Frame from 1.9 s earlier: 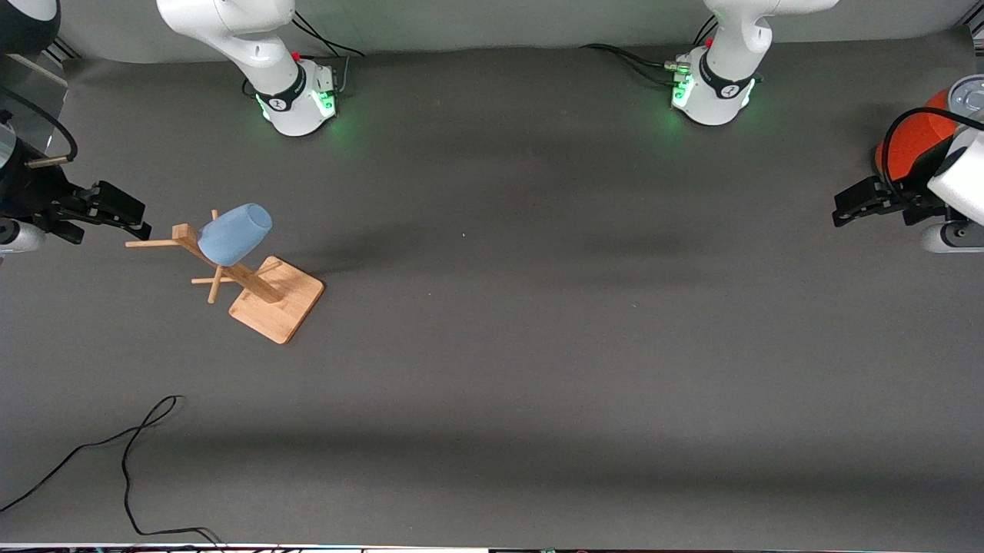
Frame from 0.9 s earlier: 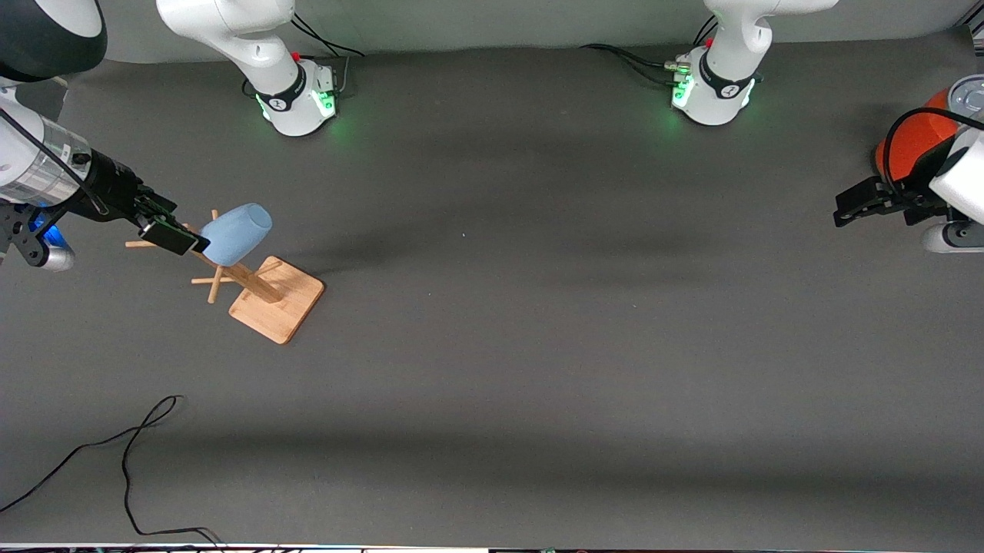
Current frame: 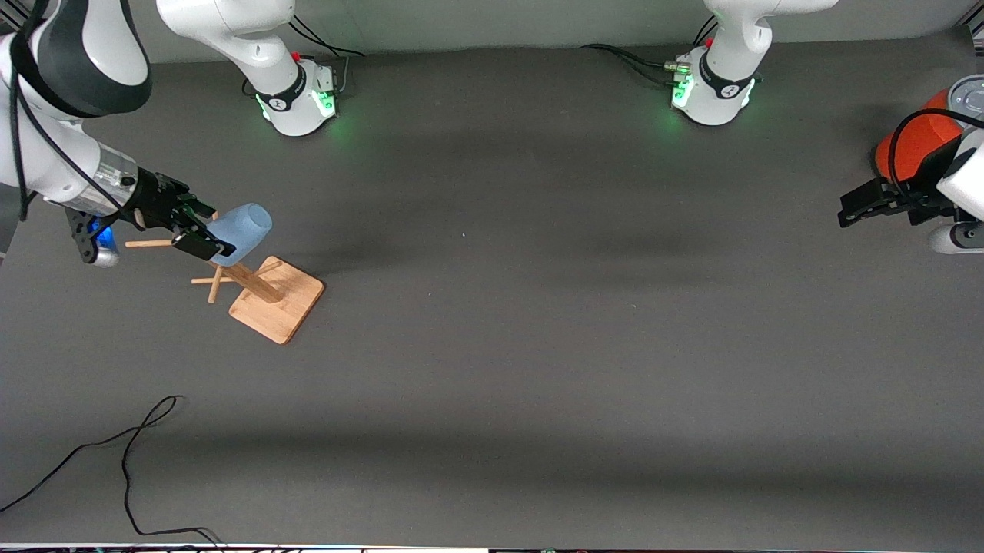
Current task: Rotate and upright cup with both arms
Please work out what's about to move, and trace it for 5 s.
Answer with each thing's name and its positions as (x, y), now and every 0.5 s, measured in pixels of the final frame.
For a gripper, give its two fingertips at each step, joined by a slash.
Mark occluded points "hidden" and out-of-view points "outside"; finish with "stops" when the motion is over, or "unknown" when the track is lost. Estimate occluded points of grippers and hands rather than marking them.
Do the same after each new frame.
light blue cup: (235, 233) (237, 234) (238, 235) (240, 233) (249, 226) (291, 210) (377, 199) (454, 224) (510, 233) (518, 237) (522, 240)
robot's right gripper: (213, 214)/(231, 250) (226, 218)/(243, 254) (232, 221)/(246, 252) (235, 221)/(247, 251) (242, 212)/(253, 244) (279, 197)/(290, 230) (373, 179)/(384, 213) (450, 210)/(460, 244) (507, 218)/(515, 250) (512, 224)/(518, 254) (512, 224)/(517, 259)

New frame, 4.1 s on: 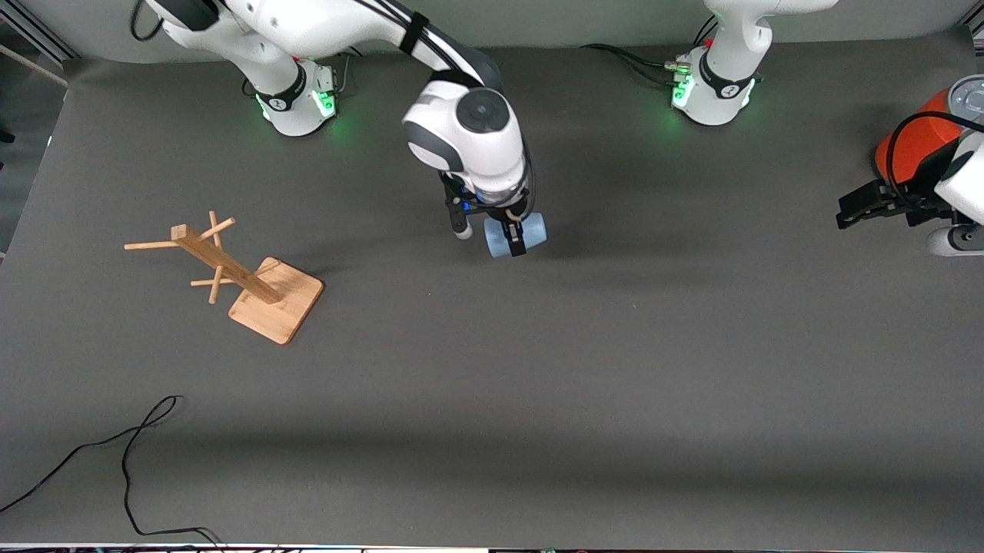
robot's left gripper: (842, 223)/(907, 220) (842, 223)/(907, 221) (841, 223)/(906, 221) (841, 224)/(906, 221) (838, 224)/(903, 221) (810, 222)/(873, 219) (751, 215)/(814, 211) (648, 197)/(707, 188) (540, 217)/(592, 200) (497, 230)/(540, 212) (485, 228)/(522, 213)
robot's right gripper: (508, 219)/(516, 251) (512, 224)/(518, 254) (512, 224)/(517, 259) (513, 226)/(518, 262) (503, 209)/(513, 248) (454, 227)/(478, 265) (351, 252)/(389, 281) (212, 257)/(258, 277) (109, 247)/(161, 258) (100, 248)/(156, 252) (94, 247)/(151, 249)

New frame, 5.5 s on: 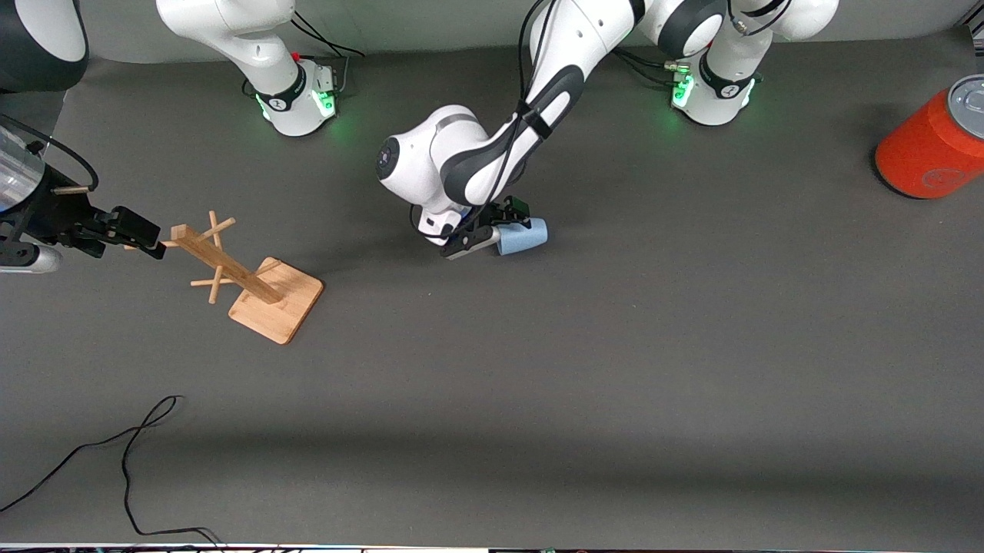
light blue cup: (520, 235) (520, 235) (521, 235) (524, 233) (515, 237) hidden (550, 243) (549, 252) stops
robot's left gripper: (494, 239)/(528, 225) (503, 244)/(535, 230) (508, 243)/(538, 228) (523, 236)/(533, 230) (524, 231)/(527, 229) (536, 235)/(540, 233) (563, 238)/(567, 237) (564, 253)/(567, 253) (557, 263)/(561, 262) (546, 264)/(569, 263) (545, 237)/(590, 234)
robot's right gripper: (105, 252)/(161, 253) (110, 257)/(165, 259) (117, 257)/(172, 257) (122, 255)/(177, 255) (130, 255)/(184, 255) (131, 255)/(186, 256) (119, 255)/(175, 255) (125, 247)/(183, 244) (121, 245)/(179, 242) (113, 243)/(171, 241) (112, 243)/(170, 241)

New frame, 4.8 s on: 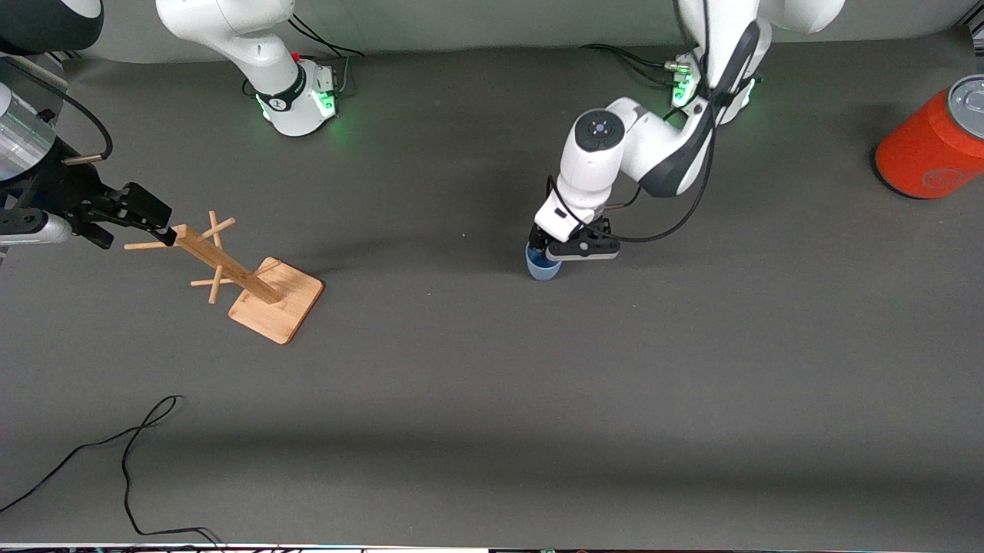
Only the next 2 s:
robot's left gripper: (542, 255)/(583, 253) (595, 207)/(644, 206) (748, 198)/(805, 197) (819, 207)/(880, 207) (830, 225)/(895, 224)

